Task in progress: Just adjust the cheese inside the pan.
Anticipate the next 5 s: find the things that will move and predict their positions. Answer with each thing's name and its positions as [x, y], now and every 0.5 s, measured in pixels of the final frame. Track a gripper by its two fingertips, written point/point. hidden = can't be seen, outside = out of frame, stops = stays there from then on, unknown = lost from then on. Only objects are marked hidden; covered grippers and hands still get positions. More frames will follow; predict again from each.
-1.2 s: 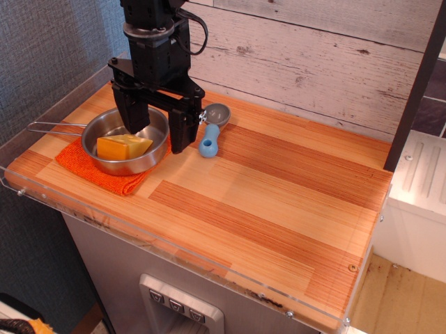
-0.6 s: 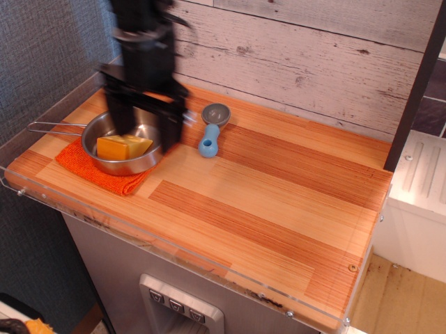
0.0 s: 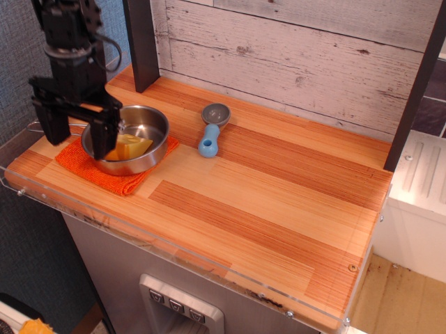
yellow cheese wedge: [123, 147] [123, 147] [123, 147] [124, 150] [121, 155] [119, 156] [121, 157] stops
steel pan with wire handle: [124, 141] [124, 141] [124, 141] [125, 142] [123, 146] [123, 147] [123, 149] stops
black robot gripper: [59, 143]/[102, 157] [67, 141]/[110, 154] [70, 123]/[114, 137] [82, 134]/[123, 148] [93, 140]/[132, 152] [93, 145]/[129, 156] [96, 146]/[122, 154] [101, 145]/[114, 149] [106, 143]/[120, 148] [116, 135]/[142, 146] [127, 128]/[165, 144]

